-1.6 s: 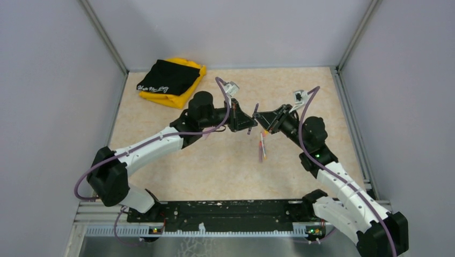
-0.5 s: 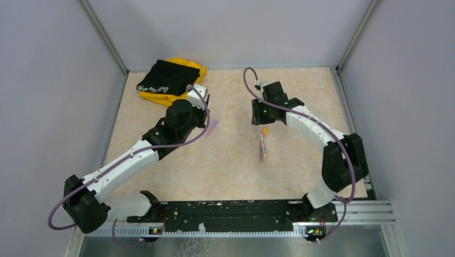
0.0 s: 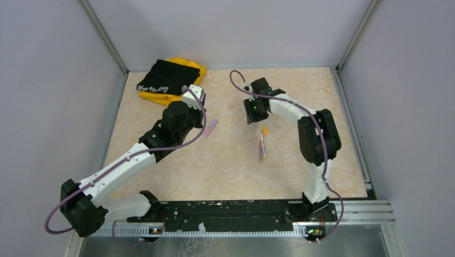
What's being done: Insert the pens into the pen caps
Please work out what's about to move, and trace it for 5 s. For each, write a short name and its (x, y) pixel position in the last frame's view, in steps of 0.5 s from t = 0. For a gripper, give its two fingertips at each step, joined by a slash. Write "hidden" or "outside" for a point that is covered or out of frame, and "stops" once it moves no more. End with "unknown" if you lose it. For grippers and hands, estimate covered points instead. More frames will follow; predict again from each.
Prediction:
dark purple pen: (203, 107) (204, 107) (204, 107) (204, 107) (203, 107) (198, 105) (194, 104) (194, 104) (194, 104) (195, 105) (205, 111)
clear pen cap: (250, 165) (250, 165) (250, 165) (250, 165) (250, 165) (250, 165) (250, 165) (249, 165) (249, 165) (241, 149) (243, 132)
robot's left gripper: (204, 109)/(204, 109) (205, 109)/(205, 109) (205, 109)/(205, 109) (205, 109)/(205, 109) (205, 109)/(205, 109) (200, 107)/(200, 107) (195, 105)/(195, 105) (195, 105)/(195, 105) (195, 105)/(195, 105) (196, 106)/(196, 106) (207, 112)/(207, 112)
robot's right gripper: (248, 123)/(254, 121) (249, 126)/(255, 124) (249, 125)/(253, 124) (249, 130)/(251, 129) (246, 147)/(248, 146) (244, 159)/(246, 159) (244, 162)/(247, 160) (244, 164)/(249, 162) (247, 165)/(248, 164) (241, 145)/(241, 145) (245, 134)/(245, 133)

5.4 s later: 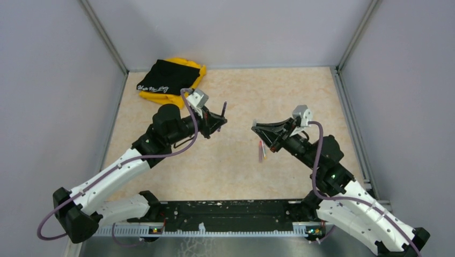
dark purple pen: (223, 116) (231, 123) (235, 126) (241, 131) (244, 135) (242, 137) (240, 140) stops
clear pen cap: (255, 124) (254, 120) (256, 111) (258, 108) (259, 110) (259, 115) (258, 120) (253, 122) (246, 124) stops
robot's left gripper: (227, 120)/(227, 120) (238, 127)/(238, 127) (239, 130)/(239, 130) (247, 136)/(247, 136) (249, 139)/(249, 139) (245, 136)/(245, 136) (242, 140)/(242, 140) (243, 149)/(243, 149) stops
robot's right gripper: (253, 125)/(254, 124) (252, 123)/(253, 123) (255, 112)/(255, 112) (260, 106)/(260, 107) (257, 110)/(257, 110) (262, 109)/(262, 109) (262, 118)/(262, 117) (252, 121)/(252, 120) (246, 125)/(246, 124) stops

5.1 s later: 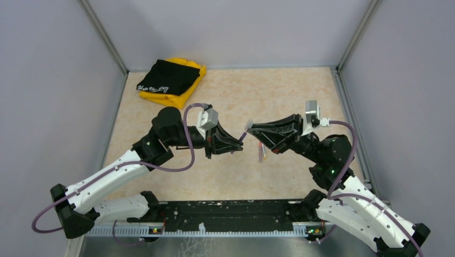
dark purple pen: (240, 143) (239, 141) (238, 138) (237, 130) (238, 128) (238, 129) (239, 130) (237, 135) (236, 140) (233, 146) (230, 154)
clear pen cap: (249, 125) (247, 126) (244, 124) (243, 115) (244, 114) (245, 114) (246, 115) (244, 120) (243, 125) (240, 133) (238, 141)
robot's left gripper: (243, 147)/(243, 147) (243, 146)/(243, 146) (242, 143)/(242, 143) (240, 134)/(240, 134) (242, 133)/(242, 133) (242, 132)/(242, 132) (243, 133)/(243, 133) (241, 135)/(241, 135) (240, 141)/(240, 141) (237, 149)/(237, 149) (234, 157)/(234, 157)
robot's right gripper: (248, 125)/(248, 125) (246, 127)/(246, 126) (244, 131)/(245, 126) (253, 118)/(259, 108) (246, 102)/(253, 98) (240, 108)/(245, 105) (242, 108)/(243, 107) (239, 112)/(240, 111) (239, 119)/(240, 119) (237, 130)/(238, 130) (237, 139)/(238, 139)

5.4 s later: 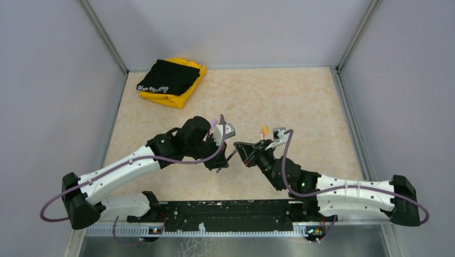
dark purple pen: (227, 160) (222, 165) (232, 154) (236, 137) (236, 135) (238, 139) (240, 142) (236, 139) (217, 131) (214, 135) (213, 136)
clear pen cap: (237, 149) (232, 152) (239, 141) (241, 123) (239, 120) (243, 125) (245, 127) (245, 126) hidden hidden hidden
robot's left gripper: (228, 162)/(228, 162) (225, 165)/(225, 165) (235, 156)/(235, 156) (243, 138)/(243, 138) (238, 136)/(238, 136) (243, 146)/(243, 146) (243, 147)/(243, 147) (238, 143)/(238, 143) (218, 133)/(218, 133) (212, 137)/(212, 137) (210, 137)/(211, 137)
robot's right gripper: (235, 145)/(236, 145) (231, 147)/(232, 147) (238, 136)/(239, 136) (234, 131)/(241, 129) (247, 136)/(255, 134) (250, 122)/(258, 121) (247, 120)/(254, 118) (255, 120)/(263, 120) (251, 144)/(259, 144) (251, 150)/(258, 149) (251, 149)/(261, 148)

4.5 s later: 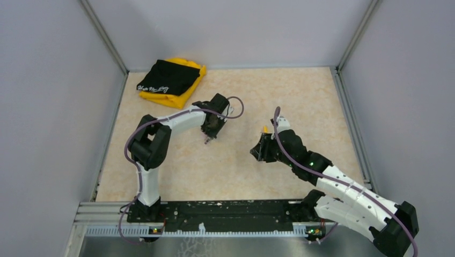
orange-tipped highlighter: (260, 151) (260, 151) (260, 151) (260, 151) (260, 151) (260, 151) (260, 151) (260, 151) (255, 151) (247, 151) (243, 151)
robot's left gripper: (212, 137)/(212, 137) (210, 137)/(211, 138) (211, 137)/(212, 138) (211, 137)/(214, 139) (215, 115)/(220, 118) (219, 113)/(224, 116) stops
robot's right gripper: (251, 150)/(258, 149) (251, 149)/(261, 148) (253, 151)/(263, 149) (258, 151)/(268, 150) (260, 150)/(271, 150) (266, 146)/(273, 147) (263, 150)/(267, 150) (263, 151)/(267, 151) (262, 151)/(265, 151) stops

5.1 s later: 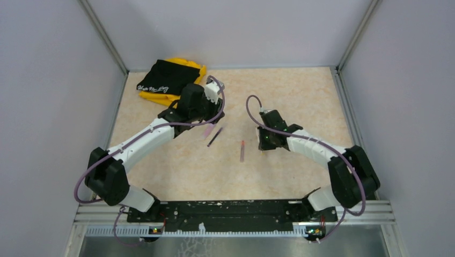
thin white pen: (259, 141) (249, 128) (244, 116) (239, 118) (239, 117) (235, 111) (223, 103) stops
robot's left gripper: (220, 112)/(225, 115) (227, 112)/(233, 116) (238, 115)/(241, 119) (243, 120)/(246, 124) (245, 121)/(245, 121) (238, 113)/(238, 113) (226, 106)/(227, 107) (223, 105)/(224, 105) stops
robot's right gripper: (260, 147)/(261, 147) (248, 136)/(249, 136) (242, 126)/(243, 125) (238, 127)/(238, 127) (236, 126)/(237, 126) (243, 123)/(248, 121) (263, 128)/(270, 128) (267, 128)/(272, 127) (264, 128)/(268, 127) stops

